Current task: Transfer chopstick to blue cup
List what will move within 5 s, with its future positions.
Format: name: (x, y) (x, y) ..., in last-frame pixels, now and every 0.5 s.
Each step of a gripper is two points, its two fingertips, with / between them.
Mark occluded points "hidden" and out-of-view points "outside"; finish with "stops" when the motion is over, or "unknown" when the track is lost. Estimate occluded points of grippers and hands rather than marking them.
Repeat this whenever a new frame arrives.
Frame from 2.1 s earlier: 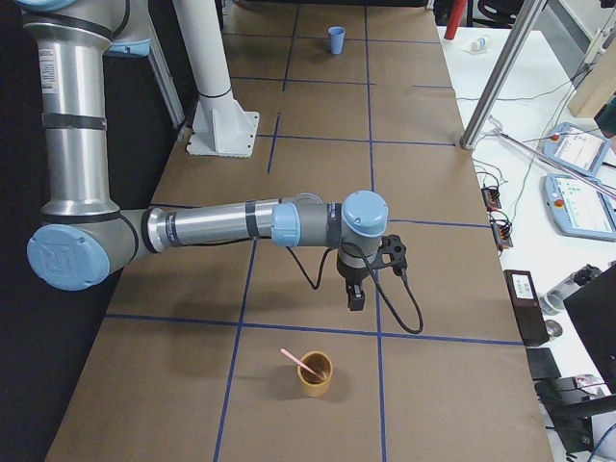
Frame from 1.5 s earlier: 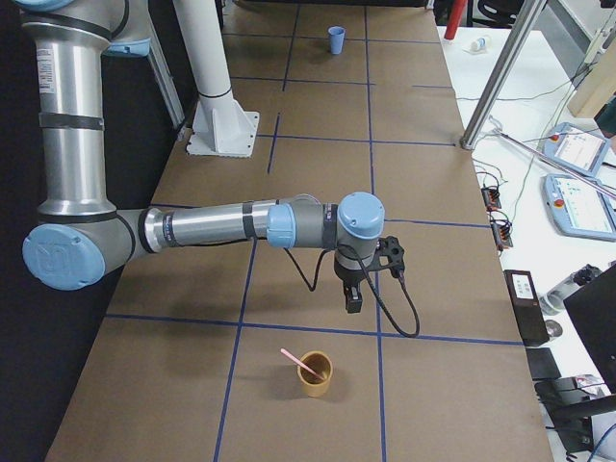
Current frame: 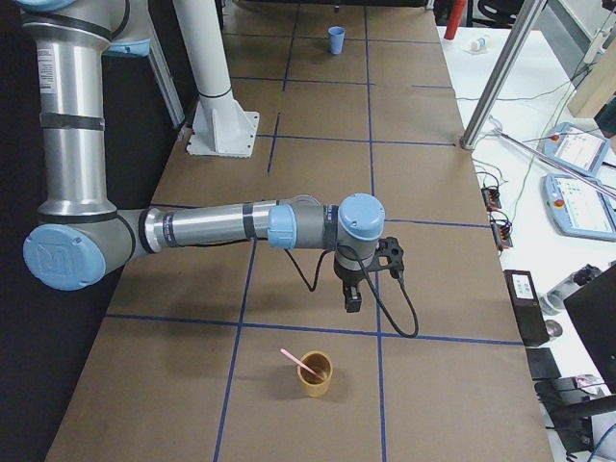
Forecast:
blue cup: (336, 40) (336, 40) (336, 40) (339, 47) (346, 60) (343, 84) (333, 118) (331, 124) stops
robot's left gripper: (337, 9)/(335, 16) (342, 22)/(341, 29) (340, 30)/(338, 37) (340, 38)/(340, 39) (349, 47)/(349, 47) (337, 89)/(337, 89) (333, 113)/(333, 114) (330, 119)/(330, 119) (328, 120)/(328, 123) (331, 103)/(331, 112) (333, 75)/(334, 84)
robot's right gripper: (344, 273)/(349, 306) (343, 271)/(349, 304) (343, 271)/(349, 303) (342, 270)/(348, 302) (342, 267)/(347, 300) (341, 267)/(347, 299) (341, 265)/(347, 296) (342, 261)/(348, 293) (342, 260)/(349, 291) (343, 257)/(350, 288) (339, 270)/(343, 302)

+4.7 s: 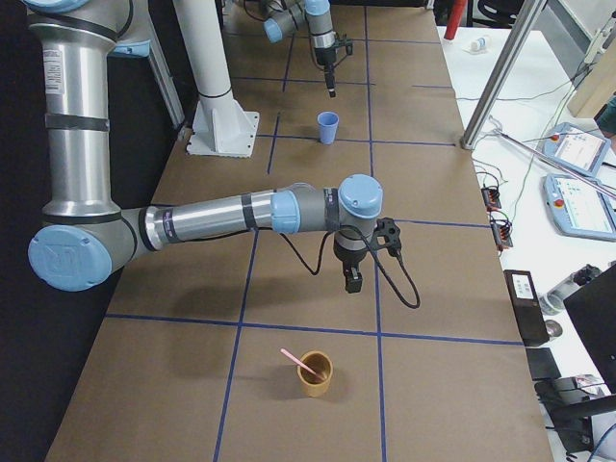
pink chopstick: (303, 365) (303, 365) (303, 365) (303, 365) (303, 365) (304, 361) (306, 355) (309, 349) (323, 314) (340, 270) (347, 213)
robot's left gripper: (333, 88)/(333, 97) (334, 71)/(335, 80) stops
robot's right gripper: (342, 257)/(349, 289) (331, 286)/(331, 320) (293, 319)/(292, 356) (283, 341)/(282, 378) (280, 348)/(278, 375) (283, 359)/(283, 364) (287, 358)/(287, 360) (287, 345)/(286, 347) (284, 322)/(284, 324) (308, 275)/(308, 277) (340, 204)/(340, 206)

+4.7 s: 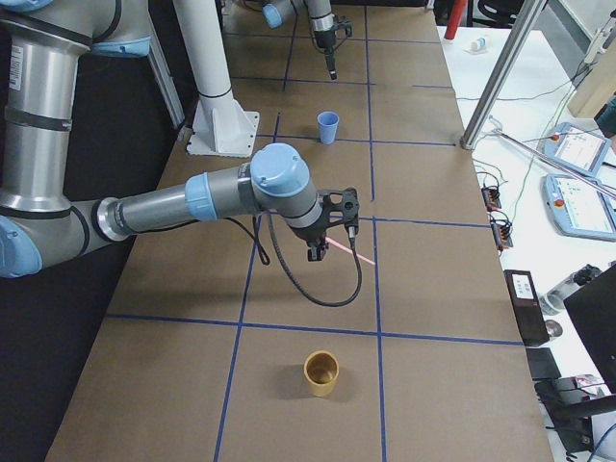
pink chopstick: (348, 250) (346, 182) (344, 116) (328, 97) (329, 99) (330, 111) (329, 122) stops
robot's left gripper: (333, 72)/(334, 81) (333, 72)/(334, 81) (333, 73)/(334, 82) (333, 74)/(334, 83) (333, 75)/(334, 84) (333, 75)/(334, 84) (333, 73)/(334, 83) (334, 62)/(333, 72) (341, 37)/(337, 49) (349, 10)/(344, 20) outside
robot's right gripper: (324, 246)/(324, 248) (347, 169)/(347, 171) (332, 106)/(332, 107) (320, 80)/(319, 82) (321, 82)/(320, 83) (324, 93)/(323, 94) (337, 86)/(329, 99) (359, 114)/(348, 137) (368, 193)/(367, 219) (361, 266)/(366, 297) (352, 302)/(360, 338)

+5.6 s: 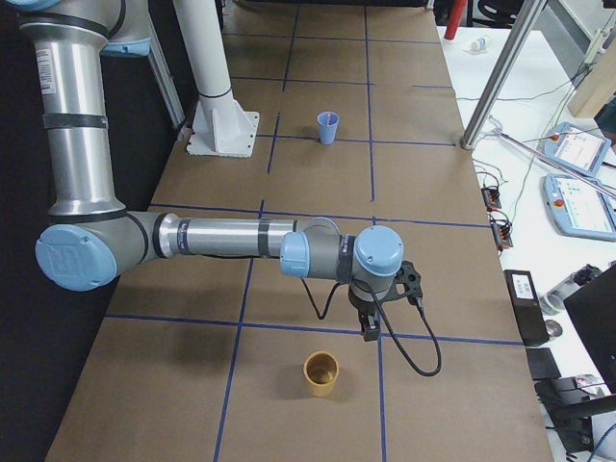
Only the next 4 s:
robot's right gripper: (357, 297)/(365, 332) (358, 293)/(365, 329) (357, 294)/(364, 330) (352, 302)/(360, 337) (354, 304)/(357, 340) (352, 305)/(354, 340) (352, 304)/(353, 339) (349, 302)/(351, 337) (347, 302)/(349, 337)

